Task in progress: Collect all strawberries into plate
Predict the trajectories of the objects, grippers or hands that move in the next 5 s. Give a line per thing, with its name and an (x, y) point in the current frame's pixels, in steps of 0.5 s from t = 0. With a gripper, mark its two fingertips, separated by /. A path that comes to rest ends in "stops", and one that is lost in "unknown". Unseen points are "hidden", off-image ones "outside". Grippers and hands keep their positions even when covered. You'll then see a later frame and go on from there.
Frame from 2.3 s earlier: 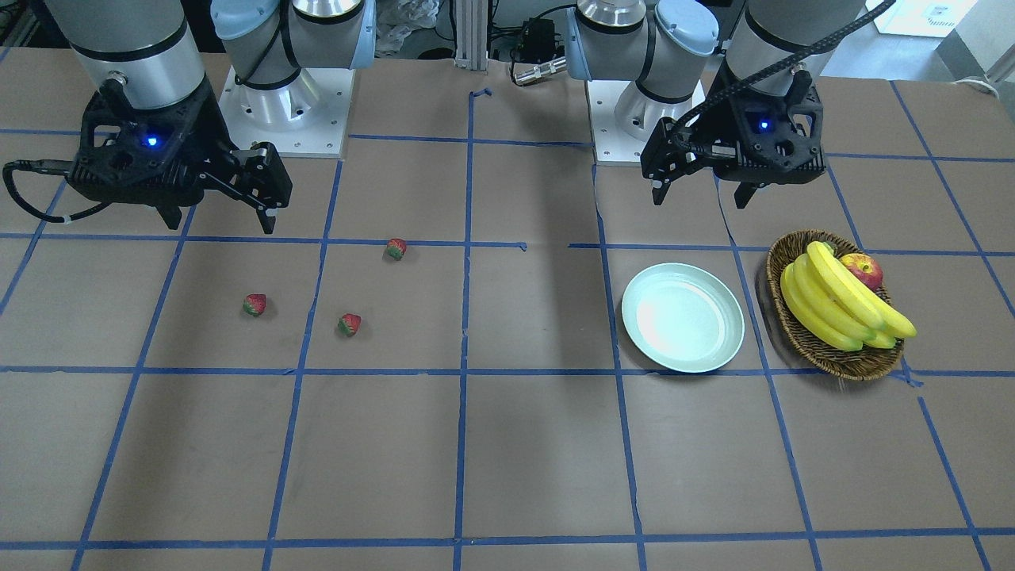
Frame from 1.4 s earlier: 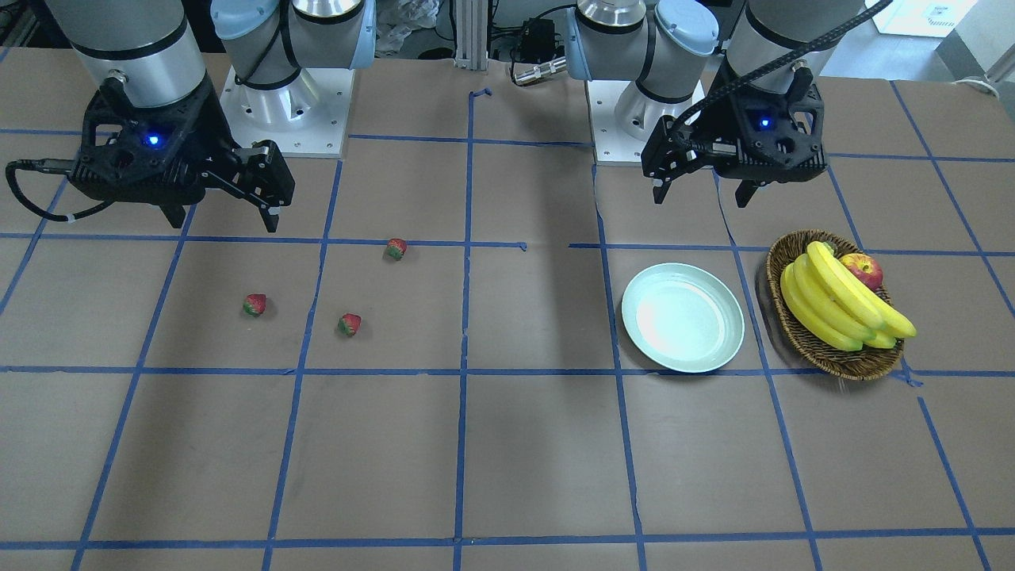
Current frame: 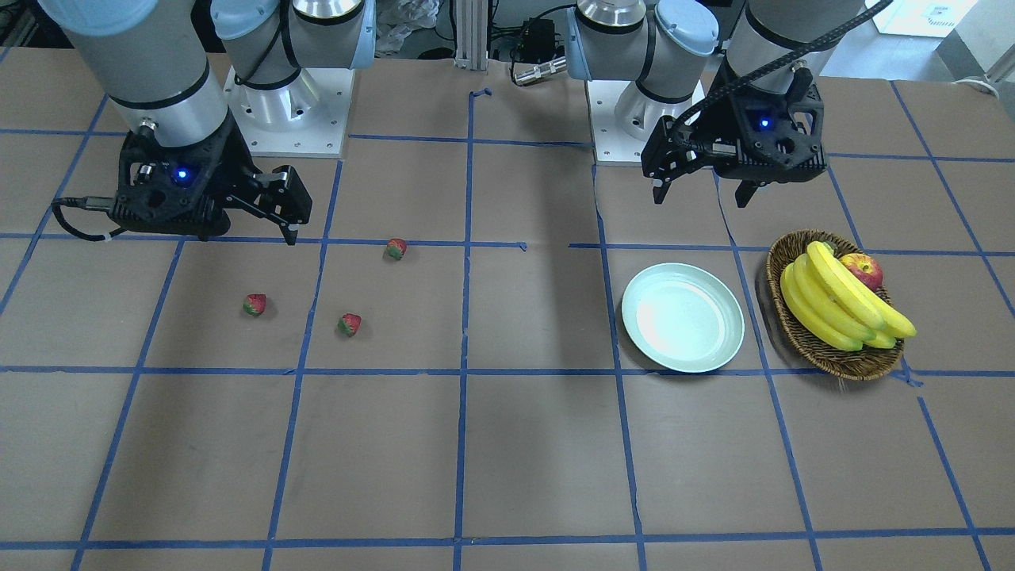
red strawberry: (255, 305) (255, 305) (255, 305) (255, 305) (255, 305) (255, 305) (255, 305) (256, 307) (260, 320) (305, 325) (365, 322)
robot's right gripper: (290, 237)/(211, 233) (283, 265)/(212, 262) (268, 284)/(205, 284) (285, 289)/(228, 289) (289, 294)/(233, 294) (284, 297)/(231, 298) (275, 301)/(240, 302) (262, 307)/(242, 307) (256, 319)/(234, 320) (308, 322)/(286, 322) (408, 315)/(387, 316)

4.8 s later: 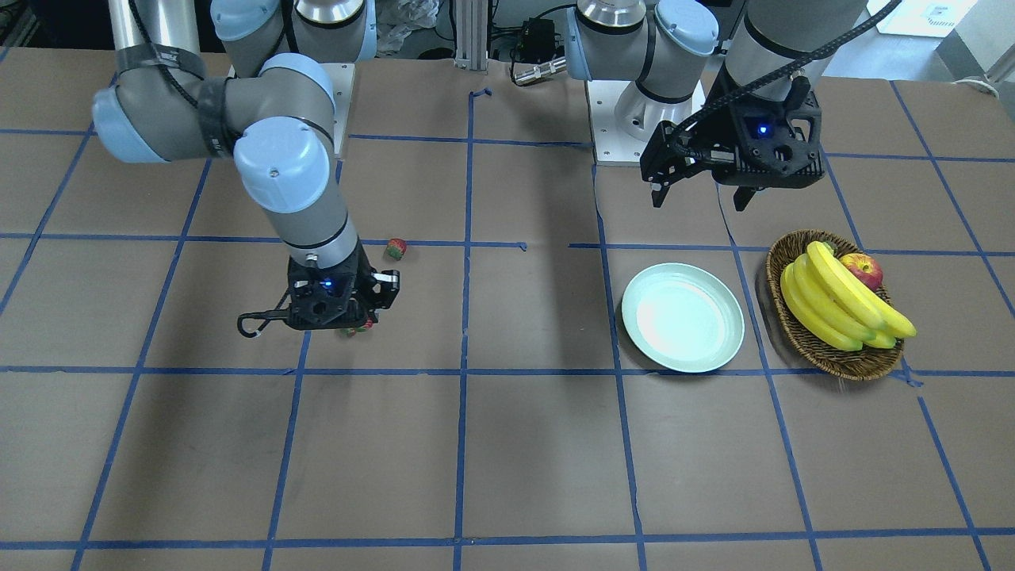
red strawberry: (365, 322) hidden hidden (495, 333) stops
robot's right gripper: (374, 317)/(352, 318) (457, 320)/(436, 322) (492, 331)/(472, 333) (502, 329)/(483, 332) (508, 323)/(473, 328) (485, 310)/(427, 313) (395, 319)/(335, 317) (375, 319)/(317, 321) (377, 315)/(321, 317) (370, 321)/(330, 323) (361, 325)/(340, 326)

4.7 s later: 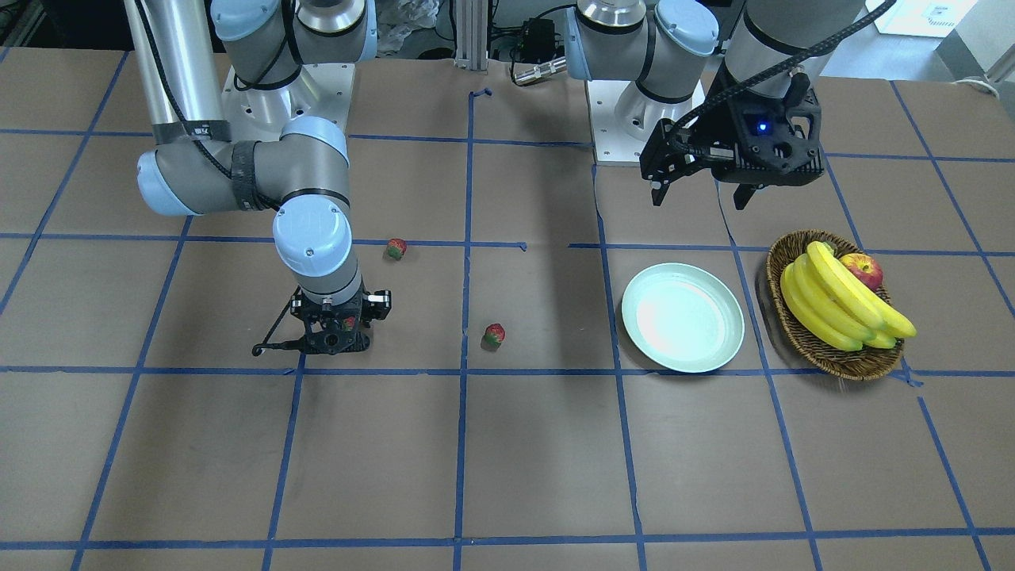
red strawberry: (349, 325) hidden hidden hidden hidden hidden (540, 328) (558, 330) (564, 329) (569, 329) (573, 328)
robot's right gripper: (368, 322)/(333, 323) (360, 327)/(340, 328) (397, 334)/(377, 334) (464, 331)/(443, 331) (524, 335)/(503, 335) (542, 324)/(523, 324) (546, 322)/(527, 322) (563, 320)/(518, 319) (542, 298)/(485, 300) (457, 263)/(398, 265) (424, 242)/(370, 242)

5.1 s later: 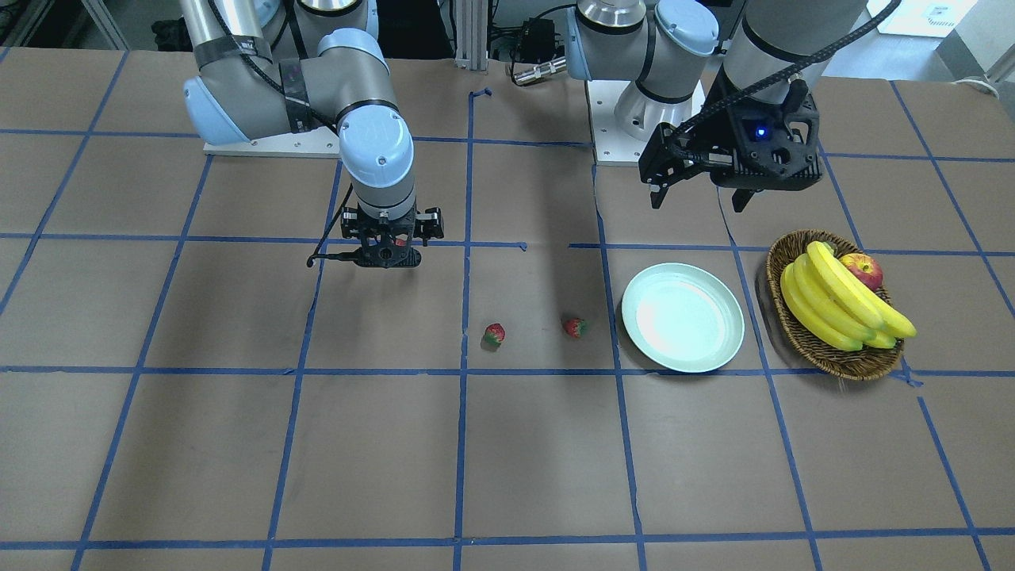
red strawberry: (395, 249) (395, 249) (395, 249) (395, 249) hidden hidden hidden hidden hidden (539, 298) (539, 298)
robot's right gripper: (423, 241)/(370, 240) (421, 240)/(370, 239) (421, 248)/(375, 246) (408, 252)/(389, 251) (414, 261)/(395, 261) (481, 278)/(461, 277) (531, 295)/(513, 294) (543, 290)/(524, 289) (551, 287)/(519, 286) (559, 284)/(505, 283) (487, 305)/(425, 302)

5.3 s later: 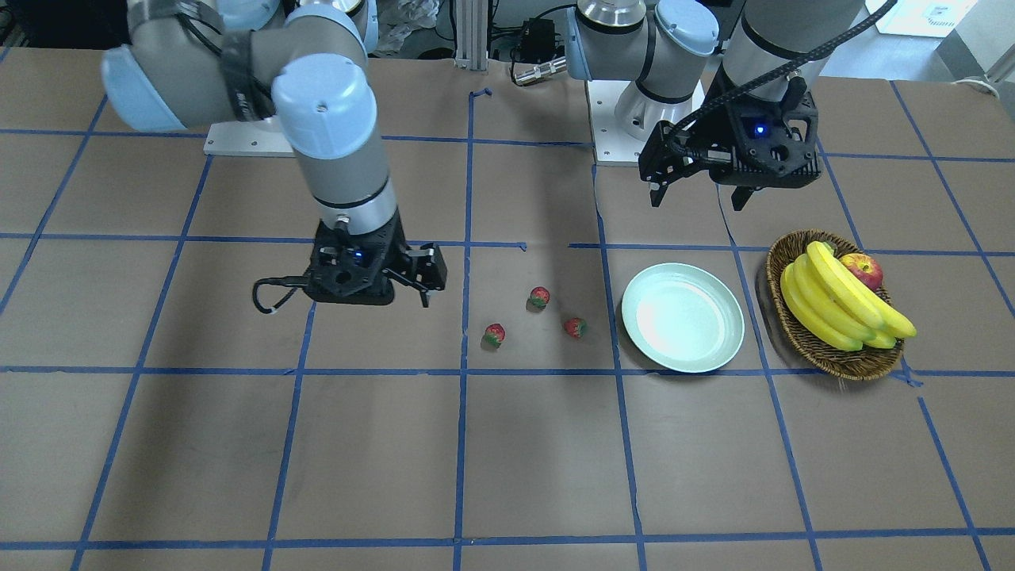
robot's left gripper: (728, 204)/(655, 201) (729, 203)/(655, 200) (729, 203)/(655, 201) (729, 203)/(655, 201) (727, 205)/(654, 202) (721, 204)/(648, 202) (674, 236)/(605, 229) (635, 272)/(572, 267) (616, 301)/(563, 300) (602, 332)/(556, 331) (596, 334)/(552, 335)
robot's right gripper: (424, 301)/(358, 298) (312, 269)/(238, 268) (262, 228)/(179, 223) (256, 213)/(173, 206) (268, 208)/(187, 202) (275, 206)/(194, 200) (269, 217)/(188, 211) stops

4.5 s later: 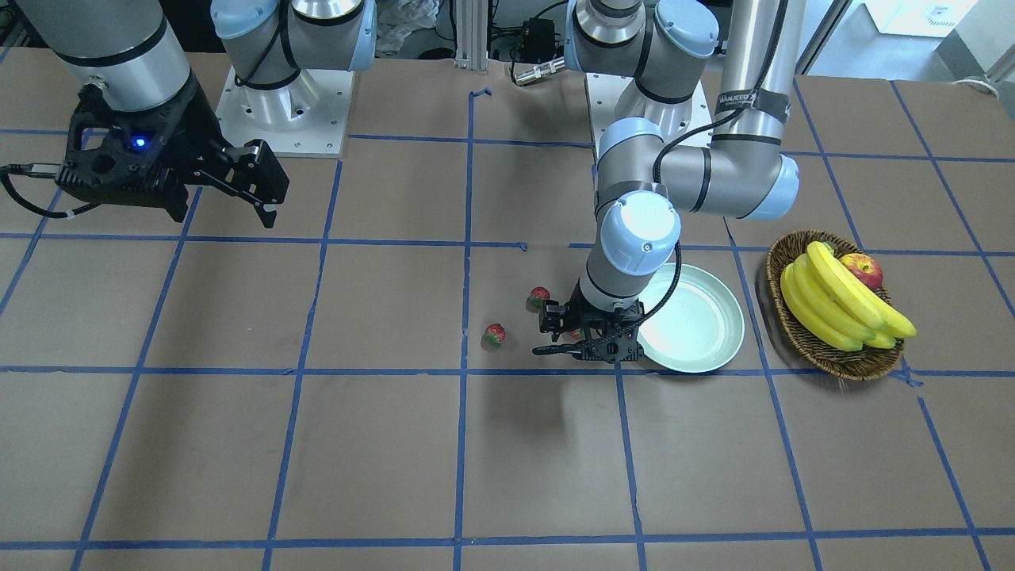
red strawberry: (574, 328) (574, 328) (574, 329) (574, 331) (600, 326) (643, 317) (686, 308) (709, 304) (709, 307) (709, 309) hidden
robot's left gripper: (601, 333)/(555, 333) (596, 333)/(551, 335) (590, 326)/(552, 327) (581, 328)/(563, 329) (600, 324)/(581, 325) (656, 302)/(635, 301) (697, 295)/(678, 294) (711, 305)/(692, 303) (715, 307)/(696, 305) (733, 308)/(690, 302) (718, 313)/(672, 310)

